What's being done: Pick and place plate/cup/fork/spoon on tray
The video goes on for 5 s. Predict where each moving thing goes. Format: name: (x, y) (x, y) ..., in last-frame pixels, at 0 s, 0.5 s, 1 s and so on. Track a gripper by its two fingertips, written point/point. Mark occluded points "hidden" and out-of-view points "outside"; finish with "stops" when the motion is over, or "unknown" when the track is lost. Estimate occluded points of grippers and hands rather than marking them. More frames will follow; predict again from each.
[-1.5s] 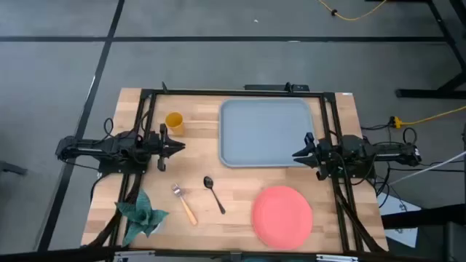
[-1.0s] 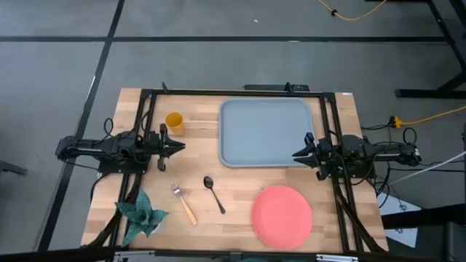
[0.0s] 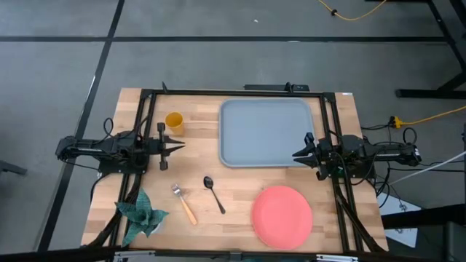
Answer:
robot's left gripper: (185, 144)/(186, 146) (172, 141)/(172, 144) (183, 135)/(183, 137) (191, 113)/(192, 115) (191, 110)/(192, 112) (177, 102)/(181, 106) (183, 102)/(186, 105) (184, 104)/(187, 107) (184, 105)/(186, 108) (180, 114)/(182, 118) (182, 119)/(185, 122)

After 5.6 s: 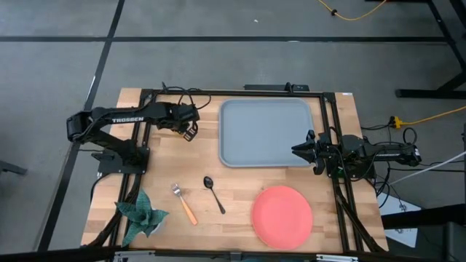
yellow cup: (175, 124) hidden (221, 112) hidden hidden hidden (232, 109) stops
robot's left gripper: (181, 123)/(184, 126) (183, 130)/(184, 130) (208, 116)/(208, 116) (240, 114)/(240, 114) (236, 116)/(236, 116) (235, 114)/(236, 116) (242, 107)/(243, 109) (228, 145)/(229, 147) (223, 166)/(222, 169) (217, 144)/(216, 147) (200, 153)/(199, 156)
robot's right gripper: (293, 152)/(292, 148) (293, 152)/(292, 148) (293, 152)/(292, 148) (293, 152)/(292, 148) (293, 152)/(292, 148) (293, 152)/(292, 148) (293, 152)/(292, 148) (293, 152)/(292, 148) (310, 156)/(307, 152) (302, 156)/(299, 151) (288, 177)/(287, 174)

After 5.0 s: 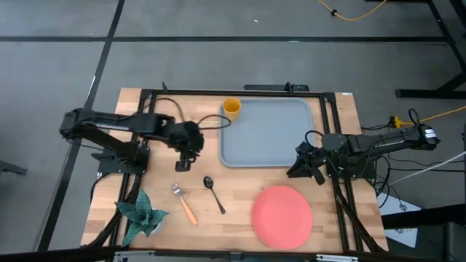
pink plate: (282, 217) (282, 217) (282, 217) (282, 217) (282, 217) (282, 217) (282, 217) (281, 218) (278, 221) (276, 224) (272, 230)
robot's left gripper: (200, 153)/(199, 156) (213, 137)/(212, 140) (214, 129)/(214, 132) stops
robot's right gripper: (288, 177)/(287, 174) (281, 178)/(280, 175) (285, 184)/(286, 181) (296, 186)/(298, 184) (296, 185)/(297, 183) (296, 188)/(297, 186) (294, 185)/(295, 183) (292, 191)/(293, 188) (289, 198)/(290, 195) (286, 202)/(287, 200) (282, 206)/(282, 205)

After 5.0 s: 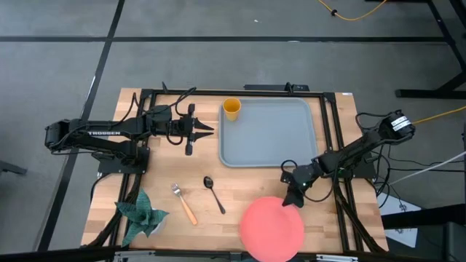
pink plate: (272, 230) (262, 201) (260, 151) (269, 130) (270, 133) (267, 139) stops
robot's right gripper: (282, 206)/(282, 205) (278, 178)/(278, 178) (283, 140)/(283, 140) (294, 124)/(295, 124) (293, 126)/(294, 126) (293, 127)/(294, 127) (286, 119)/(286, 119) (275, 136)/(275, 136) (263, 141)/(264, 140) stops

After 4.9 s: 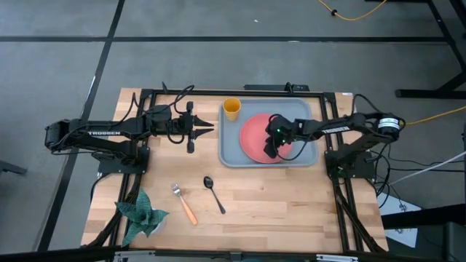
pink plate: (267, 138) (266, 136) (269, 131) (272, 133) (275, 135) (275, 135) (275, 133) (276, 132) stops
robot's right gripper: (265, 142)/(266, 141) (267, 137)/(268, 136) (270, 136)/(271, 135) (272, 134)/(273, 133) (271, 145)/(272, 144) (272, 142)/(273, 141) (273, 138)/(274, 137) (272, 134)/(273, 133) (278, 137)/(278, 136) (271, 141)/(271, 140) (259, 161)/(259, 160)

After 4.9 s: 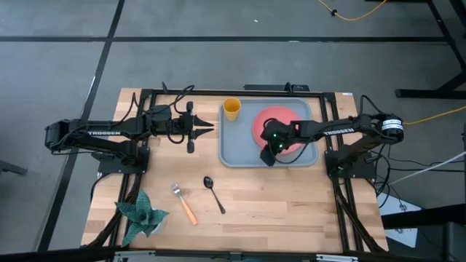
robot's left gripper: (214, 126)/(214, 129) (214, 126)/(214, 129) (214, 146)/(213, 149) (208, 165)/(207, 167) (203, 161)/(203, 161) (201, 157)/(201, 157) (201, 156)/(201, 156) (202, 156)/(201, 157) (201, 156)/(201, 156) (203, 151)/(203, 151) (203, 150)/(203, 150)
robot's right gripper: (260, 155)/(261, 154) (254, 183)/(254, 181) (241, 194)/(241, 192) (217, 202)/(218, 201) (209, 201)/(209, 201) (212, 198)/(212, 198) (218, 195)/(218, 195) (212, 195)/(213, 194) (208, 194)/(209, 193) (208, 197)/(210, 192) (202, 195)/(204, 190)

